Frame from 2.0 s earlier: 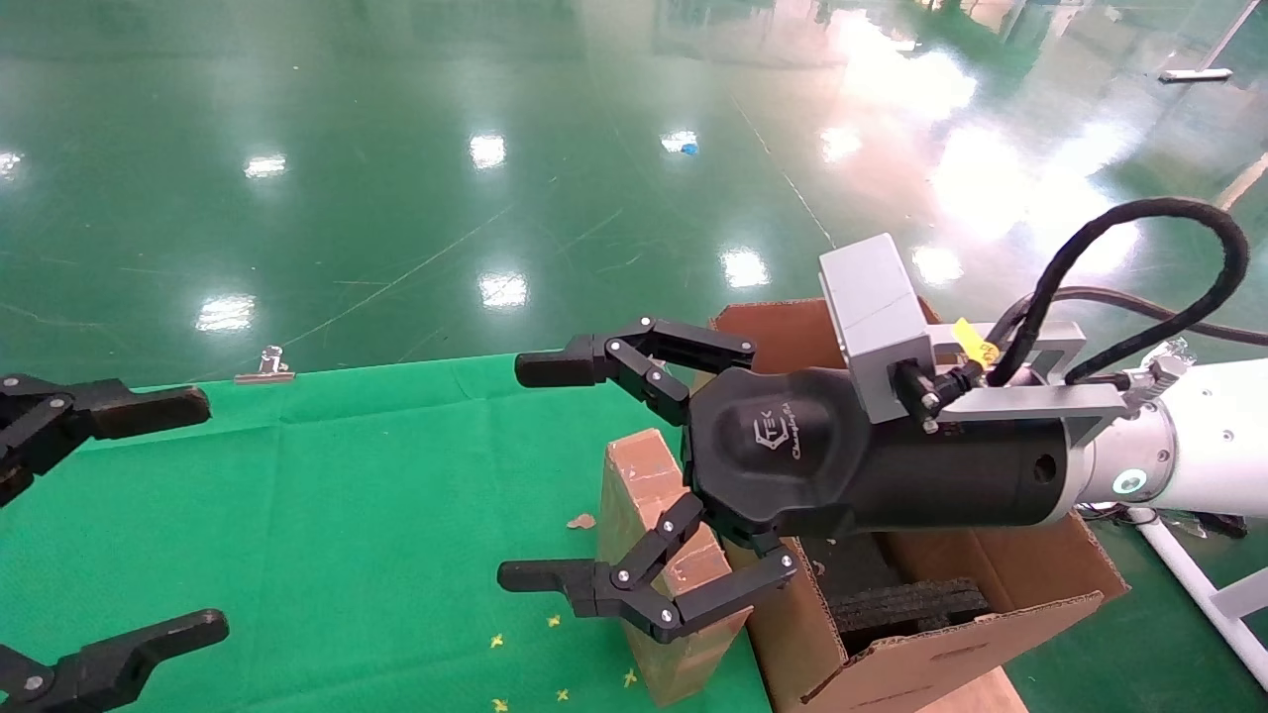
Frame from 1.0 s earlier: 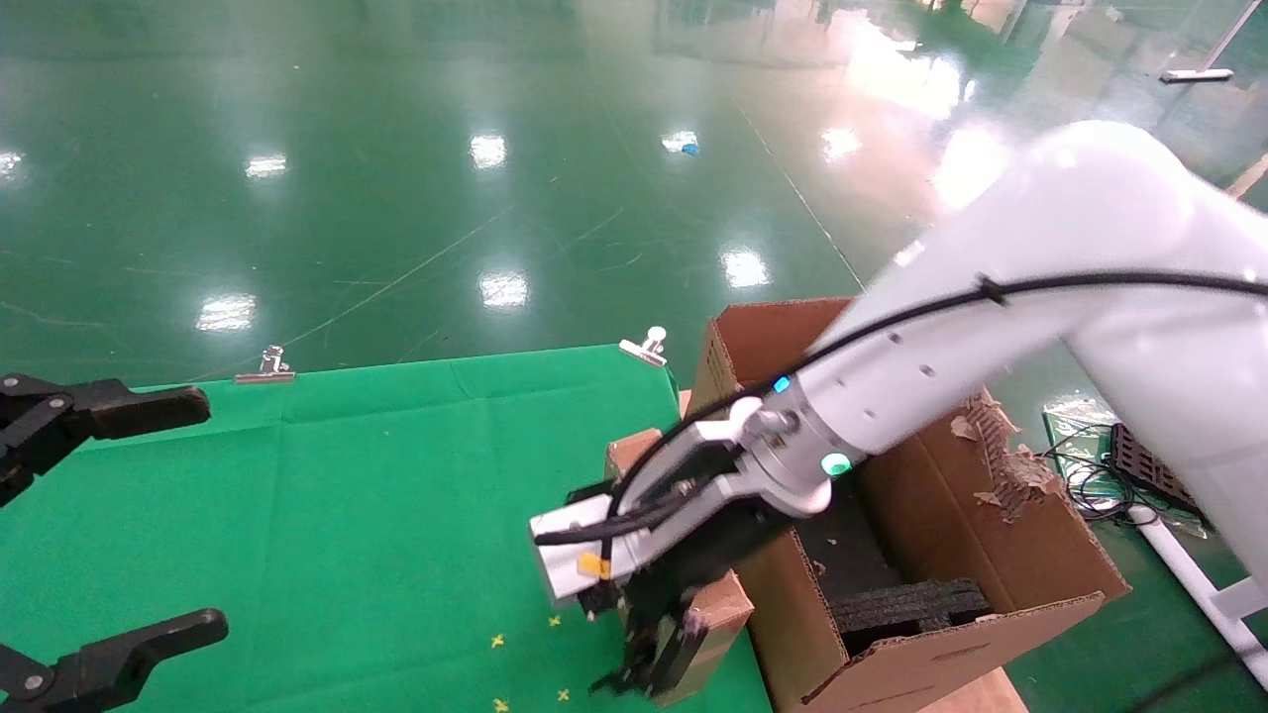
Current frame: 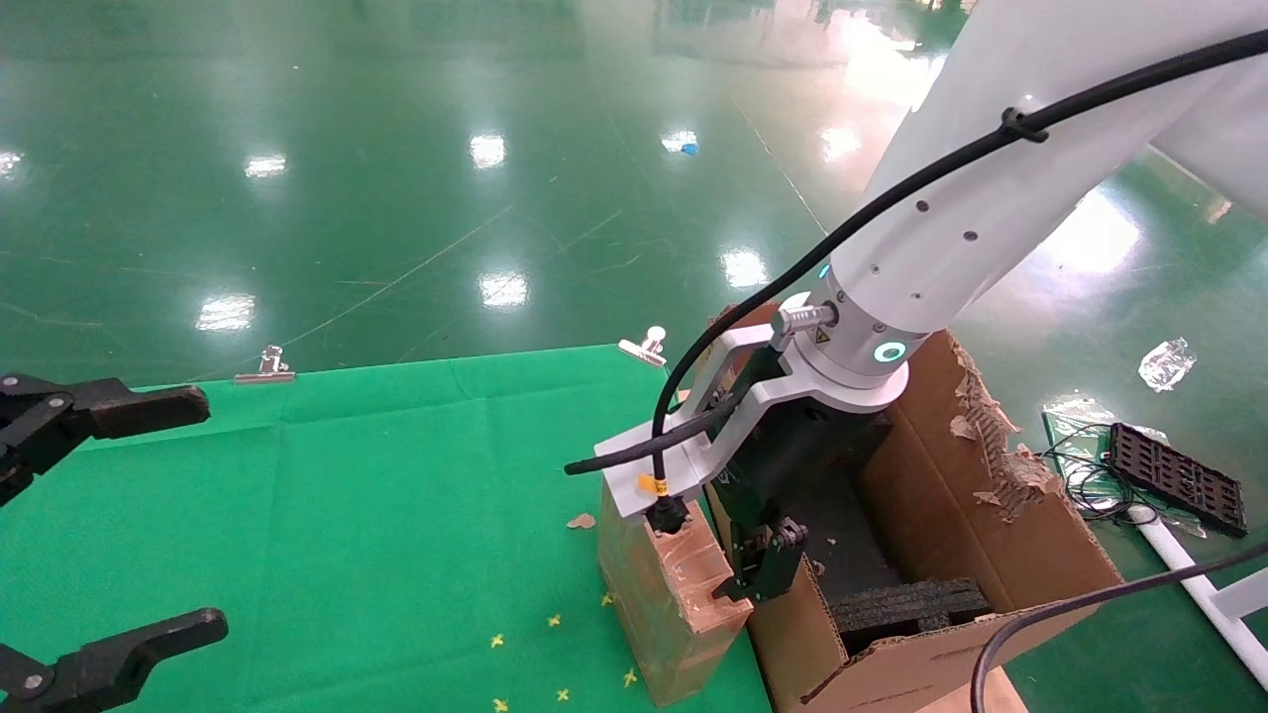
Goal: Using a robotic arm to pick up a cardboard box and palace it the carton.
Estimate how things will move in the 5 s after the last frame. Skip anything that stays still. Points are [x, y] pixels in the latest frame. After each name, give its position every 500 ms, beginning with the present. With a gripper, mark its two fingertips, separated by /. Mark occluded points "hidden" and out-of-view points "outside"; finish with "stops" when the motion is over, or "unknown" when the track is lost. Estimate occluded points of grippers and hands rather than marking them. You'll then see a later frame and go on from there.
small brown cardboard box: [670, 566] [670, 566] [670, 566] [670, 566] [673, 566] [675, 570] [669, 331] [861, 270] [945, 390] [963, 463] [953, 480]
robot's left gripper: outside/[45, 501] outside/[45, 501] outside/[45, 501] outside/[45, 501] outside/[52, 505] [87, 676]/[78, 523] [108, 619]/[104, 560] [111, 595]/[109, 580] [111, 593]/[110, 582] [110, 609]/[107, 567] [93, 663]/[85, 530]
robot's right gripper: [712, 586]/[669, 494] [705, 587]/[700, 495] [654, 570]/[702, 509] [639, 586]/[689, 526] [651, 600]/[695, 545] [669, 595]/[695, 561] [669, 404]/[680, 393] [859, 276]/[871, 271] [952, 404]/[965, 402] [980, 463]/[993, 460] [957, 495]/[969, 493]

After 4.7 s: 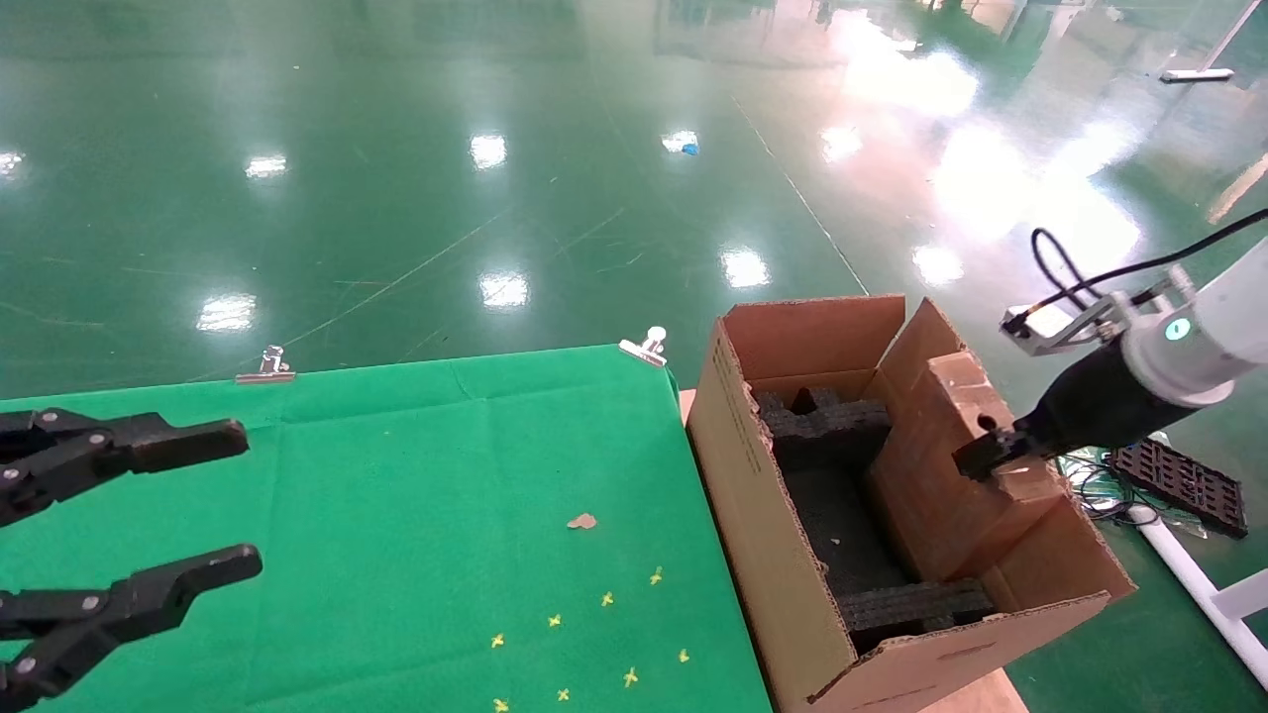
small brown cardboard box: [963, 471] [947, 485] [931, 499] [927, 507] [901, 533] stops
robot's left gripper: [106, 626]/[101, 554] [79, 688]/[71, 517] outside/[49, 503] stops
robot's right gripper: [975, 475]/[988, 472] [946, 509]/[958, 506] [940, 516]/[952, 513] [941, 516]/[960, 511] [929, 511]/[969, 499] [922, 447]/[980, 428] [925, 309]/[989, 287] [869, 273]/[927, 248] [701, 347]/[743, 314] [588, 404]/[621, 349] [532, 472]/[553, 373]

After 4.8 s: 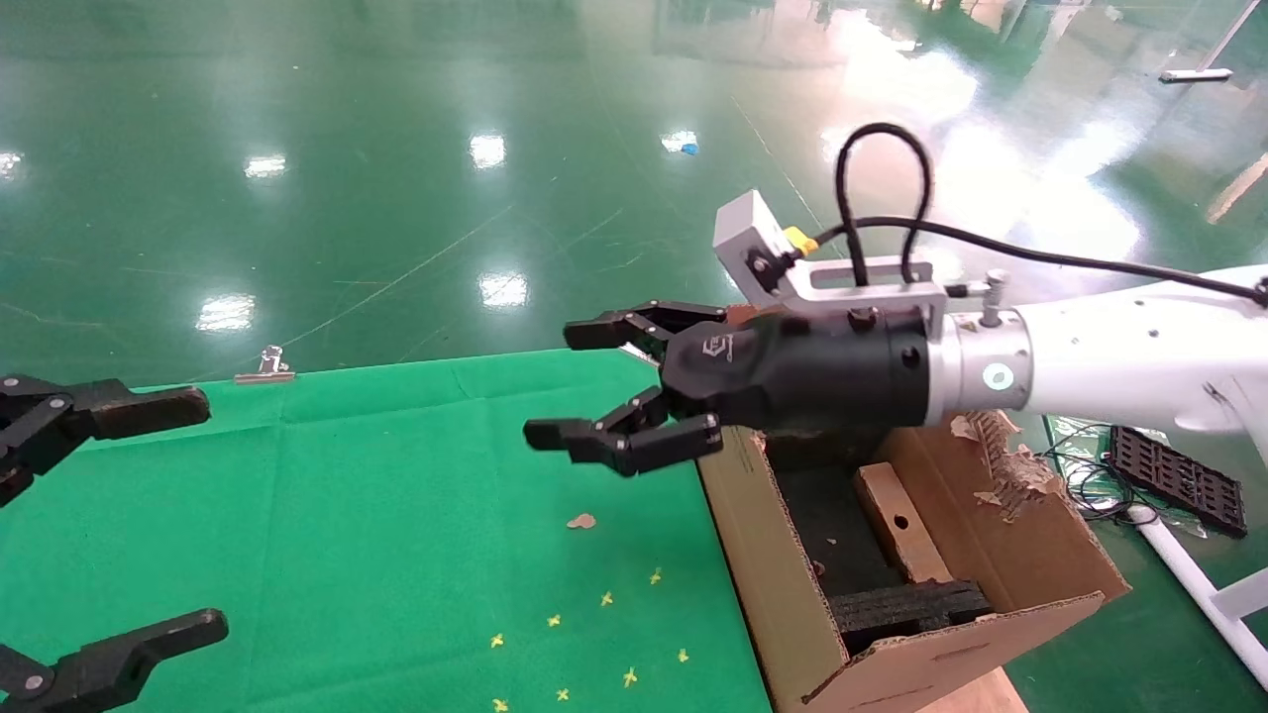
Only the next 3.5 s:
robot's right gripper: [547, 439]/[574, 362] [526, 546]/[536, 403] [531, 599]/[534, 426] [529, 584]/[534, 420] stops

